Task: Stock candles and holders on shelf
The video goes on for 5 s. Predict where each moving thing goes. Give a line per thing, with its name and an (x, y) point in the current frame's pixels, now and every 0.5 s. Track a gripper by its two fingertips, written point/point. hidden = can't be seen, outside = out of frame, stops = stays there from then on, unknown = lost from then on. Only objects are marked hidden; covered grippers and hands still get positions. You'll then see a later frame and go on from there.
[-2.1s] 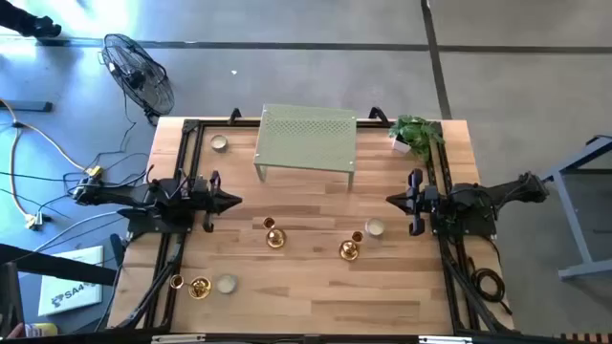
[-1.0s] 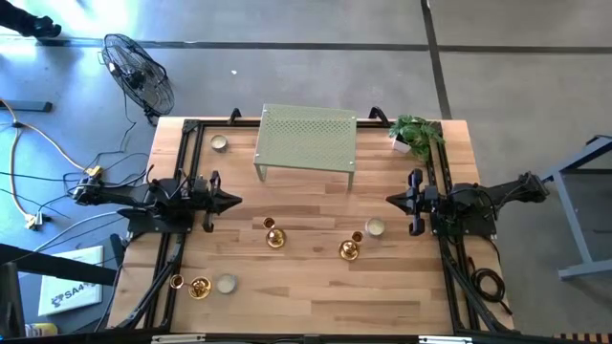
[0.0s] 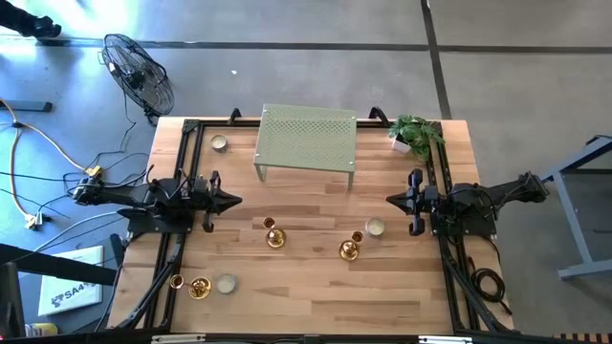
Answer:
robot's left gripper: (242, 201)/(242, 201) (242, 201)/(242, 201) (241, 199)/(241, 199) (240, 189)/(240, 189) (235, 182)/(234, 184) (229, 164)/(227, 172) (214, 153)/(211, 164) (205, 143)/(209, 156) (194, 133)/(203, 148) (193, 130)/(203, 145) (190, 125)/(202, 141)
robot's right gripper: (386, 199)/(386, 199) (386, 199)/(386, 199) (388, 197)/(388, 197) (394, 192)/(394, 192) (401, 182)/(400, 177) (402, 173)/(401, 164) (407, 169)/(407, 159) (415, 175)/(413, 162) (423, 179)/(420, 165) (423, 176)/(420, 163) (422, 172)/(419, 153)

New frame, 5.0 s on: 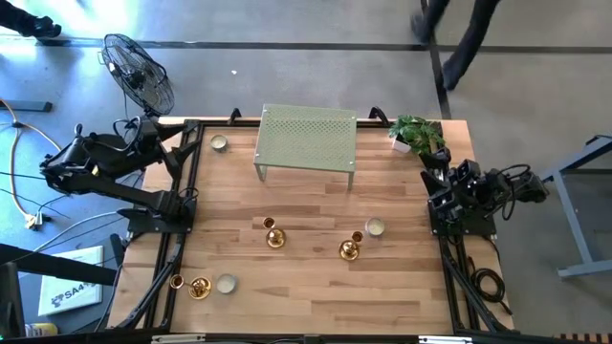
robot's left gripper: (190, 125)/(202, 141) (179, 113)/(200, 132) (180, 114)/(201, 133) (192, 125)/(207, 148) (196, 130)/(208, 152) (198, 134)/(209, 154) stops
robot's right gripper: (422, 172)/(419, 153) (417, 175)/(418, 150) (398, 174)/(406, 148) (393, 203)/(394, 176) (393, 226)/(385, 200) (383, 233)/(375, 209) (372, 241)/(370, 214) (364, 249)/(364, 223) (358, 251)/(360, 224) (356, 249)/(357, 224) (353, 251)/(354, 226)

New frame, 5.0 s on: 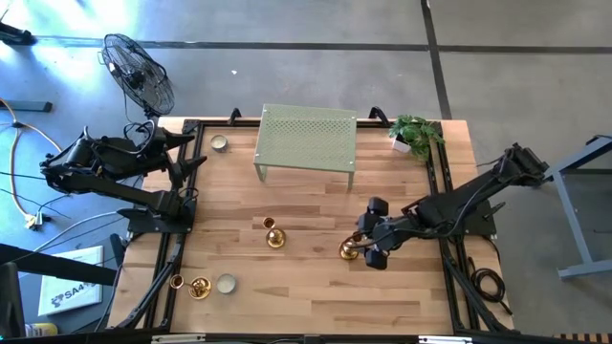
brass candlestick holder: (351, 247) (351, 247) (351, 247) (351, 246) (348, 245) (342, 237) (339, 214) (341, 186) (346, 158) (350, 134) (356, 110)
robot's left gripper: (197, 137)/(209, 157) (197, 137)/(209, 157) (197, 137)/(209, 157) (197, 138)/(209, 157) (197, 138)/(208, 158) (197, 141)/(208, 161) (200, 147)/(209, 168) stops
robot's right gripper: (353, 251)/(354, 226) (351, 250)/(353, 229) (351, 247)/(353, 230) (352, 243)/(352, 235) (348, 241)/(349, 235) (344, 235)/(344, 229) (346, 212)/(347, 205) (350, 181)/(352, 174) (351, 150)/(353, 144) (353, 127)/(355, 120) (358, 102)/(361, 96)

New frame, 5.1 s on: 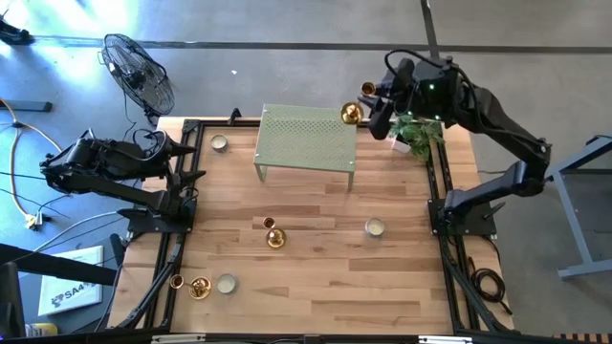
brass candlestick holder: (357, 105) (344, 104) (340, 105) (339, 107) (339, 110) (340, 113) stops
robot's left gripper: (199, 150)/(207, 172) (204, 156)/(214, 177) (207, 158)/(217, 179) stops
robot's right gripper: (357, 97)/(361, 91) (341, 94)/(344, 89) (340, 91)/(343, 86) (333, 97)/(336, 92) (335, 98)/(338, 94) (335, 102)/(338, 97) (337, 104)/(340, 99) (338, 106)/(341, 100) (338, 106)/(341, 101) (337, 110)/(344, 98) (341, 110)/(349, 97)

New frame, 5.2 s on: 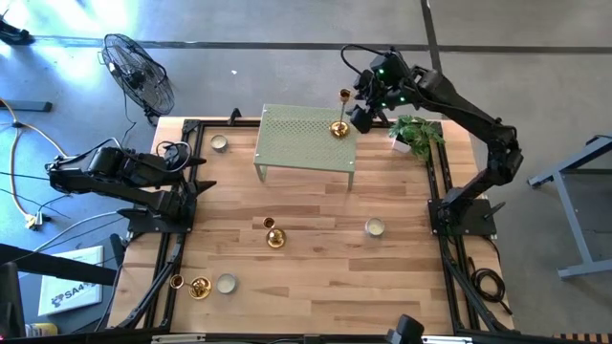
robot's left gripper: (208, 162)/(218, 182) (209, 164)/(217, 185) (211, 163)/(219, 185) (205, 162)/(218, 178) (199, 161)/(210, 181) (191, 139)/(198, 167) (177, 112)/(188, 140) (192, 115)/(205, 144) (233, 134)/(238, 164) (246, 111)/(256, 131) (207, 92)/(225, 106)
robot's right gripper: (346, 113)/(354, 99) (371, 115)/(380, 101) (384, 125)/(393, 112) (382, 144)/(390, 131) (391, 160)/(400, 146) (389, 172)/(398, 157) (389, 172)/(399, 157) (389, 171)/(399, 156) (384, 174)/(394, 159) stops

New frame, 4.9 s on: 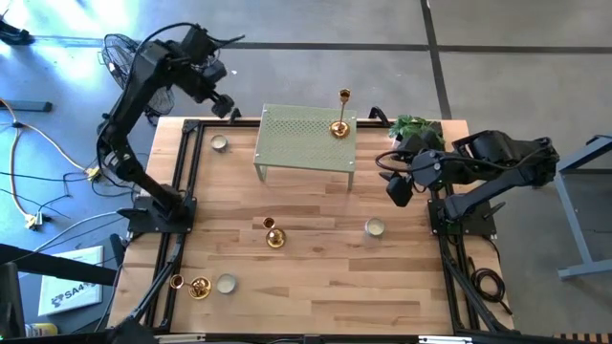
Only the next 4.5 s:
robot's left gripper: (212, 95)/(229, 110) (202, 92)/(220, 105) (208, 123)/(223, 133) (211, 130)/(227, 141) (211, 128)/(228, 139) (209, 132)/(228, 141) (207, 135)/(229, 140) (207, 140)/(229, 142) (210, 145)/(231, 141) (211, 147)/(232, 143)

